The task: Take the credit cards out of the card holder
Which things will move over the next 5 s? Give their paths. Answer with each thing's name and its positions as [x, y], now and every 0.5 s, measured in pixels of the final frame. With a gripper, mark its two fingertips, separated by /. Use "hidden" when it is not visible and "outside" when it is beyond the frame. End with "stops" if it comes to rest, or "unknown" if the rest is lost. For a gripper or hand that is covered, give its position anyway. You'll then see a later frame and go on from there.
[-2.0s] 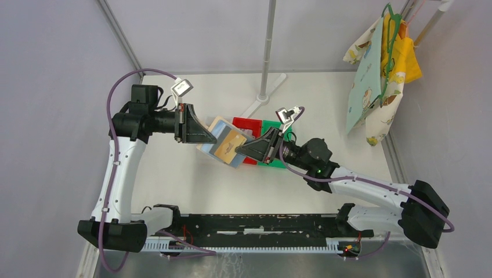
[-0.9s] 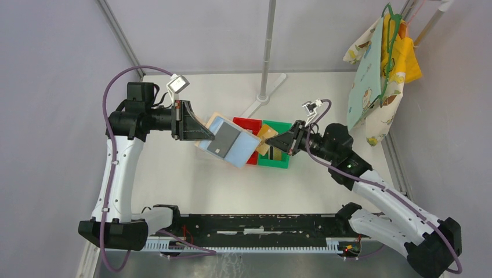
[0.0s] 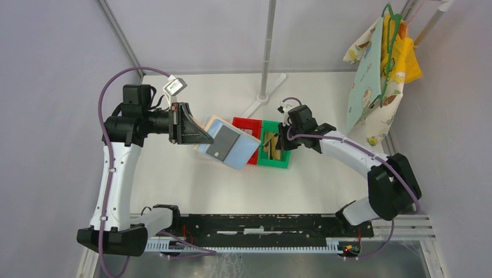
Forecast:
tan card holder with blue sleeves: [228, 142] [228, 143] [228, 144] [226, 145] [228, 152] [229, 153] [230, 154] [229, 153] [226, 150] stops
black credit card: [223, 143] [223, 144] [223, 145] [223, 147] [221, 152] [221, 153] [222, 154] [222, 153] [221, 149] [225, 151] [233, 159]
robot's right gripper: [277, 147]/[277, 147] [271, 129]/[285, 125] [261, 118]/[270, 104] [230, 151]/[232, 133] [225, 149]/[226, 143] [225, 146]/[225, 146] [228, 148]/[228, 148] [228, 155]/[228, 148] [231, 158]/[231, 157] [227, 151]/[227, 151] [231, 154]/[231, 154]

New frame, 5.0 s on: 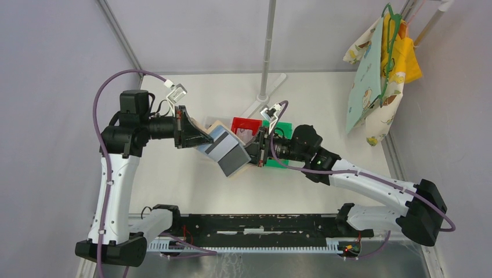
tan card holder with blue sleeves: [224, 148] [225, 144] [224, 143] [224, 142] [224, 143] [224, 144] [222, 145] [220, 143] [219, 137] [218, 131] [217, 131]
silver credit card with dark stripe: [221, 146] [223, 141] [220, 142] [219, 141] [219, 143] [218, 145] [217, 146] [215, 145] [217, 137] [217, 131] [217, 131]
black credit card: [234, 160] [234, 157] [232, 157] [231, 156] [231, 157] [230, 159] [228, 160] [226, 158] [228, 150] [229, 142] [228, 142]
robot's left gripper: [212, 138]/[213, 139] [215, 144]/[214, 146] [215, 146]/[215, 146] [214, 145]/[214, 145] [214, 146]/[214, 146] [213, 149]/[212, 151] [214, 147]/[213, 150] [214, 144]/[214, 145] [213, 133]/[213, 134] stops
robot's right gripper: [231, 154]/[231, 154] [229, 152]/[229, 152] [227, 154]/[227, 153] [261, 130]/[268, 120] [233, 143]/[236, 131] [225, 139]/[225, 138] [223, 142]/[223, 142] [231, 136]/[236, 127] [233, 142]/[234, 139] [223, 143]/[224, 141] [217, 138]/[217, 138]

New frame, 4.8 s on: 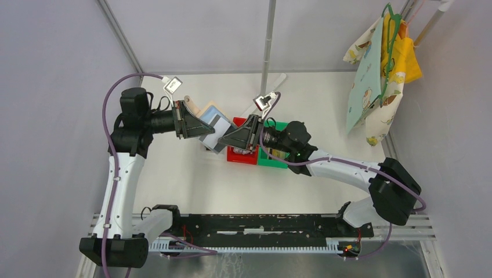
tan card holder with blue sleeves: [217, 130] [218, 132] [219, 134] [219, 134] [220, 134] [218, 136] [216, 138] [219, 142] [220, 145] [220, 146] [220, 150]
silver credit card with dark stripe: [217, 131] [218, 133] [221, 137] [226, 143] [231, 149] [240, 147] [245, 141] stops
black credit card: [228, 141] [228, 145] [229, 147] [228, 147] [227, 147] [225, 148] [224, 150] [225, 156] [225, 159] [225, 160] [226, 164]
robot's left gripper: [215, 129]/[215, 130] [215, 131]/[215, 132] [215, 132]/[215, 132] [215, 134]/[215, 134] [215, 133]/[215, 133] [213, 133]/[213, 134] [211, 139]/[211, 139] [211, 142]/[211, 143] [212, 146]/[211, 146] [212, 146]/[211, 146] [212, 152]/[211, 152]
robot's right gripper: [219, 140]/[219, 139] [217, 139]/[217, 139] [224, 145]/[224, 145] [224, 145]/[224, 145] [226, 149]/[226, 149] [257, 141]/[257, 141] [250, 144]/[250, 144] [243, 145]/[243, 145] [238, 142]/[245, 140] [241, 125]/[257, 118] [242, 119]/[249, 100]

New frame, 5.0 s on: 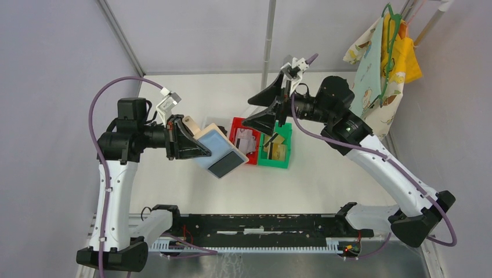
tan card holder with blue sleeves: [220, 150] [221, 153] [222, 151] [222, 149] [224, 147] [224, 148] [220, 152] [221, 150] [224, 146] [232, 143] [240, 139]
black credit card: [226, 164] [228, 167] [225, 166] [223, 165] [220, 164] [216, 163] [214, 164] [212, 159] [211, 152] [218, 147] [226, 140]
robot's left gripper: [212, 152]/[211, 152] [217, 156]/[217, 156] [219, 163]/[219, 163] [218, 154]/[216, 175] [220, 155]/[219, 170] [221, 158]/[221, 158] [218, 163]/[218, 163] [218, 152]/[219, 167] [220, 150]/[219, 159] [220, 150]/[220, 156] [221, 150]/[221, 151]
robot's right gripper: [242, 120]/[248, 101] [220, 163]/[220, 141] [219, 160]/[219, 160] [222, 149]/[222, 149] [225, 142]/[225, 142] [220, 148]/[225, 134] [221, 148]/[224, 140] [227, 147]/[227, 147] [235, 138]/[235, 138] [245, 138]/[245, 138] [252, 135]/[252, 135]

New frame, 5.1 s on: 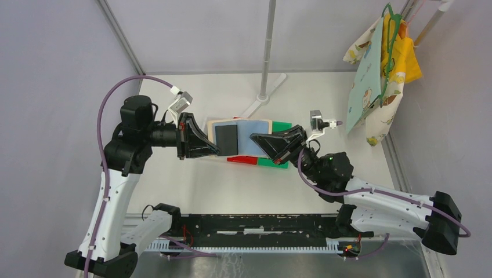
tan card holder with blue sleeves: [240, 138] [237, 141] [237, 136] [230, 155] [226, 165] [228, 165] [228, 165] [226, 163] [224, 153] [222, 147] [223, 147]
black credit card: [227, 140] [221, 141] [221, 137] [217, 155] [215, 163] [215, 163] [213, 163] [212, 162] [215, 153] [215, 147] [216, 147]
robot's left gripper: [221, 150]/[221, 150] [223, 146]/[223, 149] [223, 143]/[223, 143] [217, 160]/[218, 161] [212, 167]/[212, 168] [212, 164]/[212, 173] [217, 161]/[216, 165] [219, 160]/[219, 160] [220, 148]/[220, 148] [220, 143]/[220, 143] [221, 142]/[221, 142]
robot's right gripper: [251, 134]/[251, 134] [247, 137]/[247, 137] [253, 136]/[262, 125] [228, 128]/[243, 99] [219, 166]/[220, 145] [214, 159]/[214, 159] [218, 156]/[218, 156] [220, 158]/[220, 154] [243, 141]/[247, 125] [228, 156]/[228, 148] [225, 152]/[225, 147]

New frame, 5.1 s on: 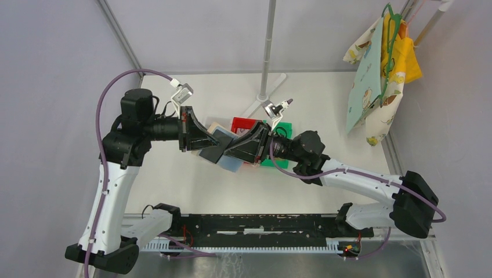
tan card holder with blue sleeves: [223, 147] [222, 149] [221, 148] [221, 148] [220, 147] [220, 146] [218, 144] [216, 142] [215, 147] [216, 155] [218, 160]
black credit card: [216, 147] [219, 150] [220, 150] [221, 150] [223, 151] [225, 153] [238, 149] [252, 140] [241, 132] [216, 133] [216, 134]
robot's left gripper: [221, 142]/[221, 142] [222, 143]/[222, 144] [220, 141]/[220, 141] [218, 139]/[218, 139] [217, 139]/[217, 139] [217, 138]/[217, 138] [216, 135]/[216, 135] [213, 136]/[213, 136] [212, 139]/[212, 139] [210, 149]/[210, 149] [209, 158]/[209, 158]
robot's right gripper: [224, 151]/[223, 148] [222, 150]/[222, 150] [227, 153]/[227, 153] [229, 154]/[228, 153] [231, 156]/[231, 156] [227, 156]/[227, 155] [236, 159]/[236, 159] [262, 144]/[262, 144] [239, 131]/[239, 131] [213, 135]/[213, 135] [208, 133]/[220, 129]

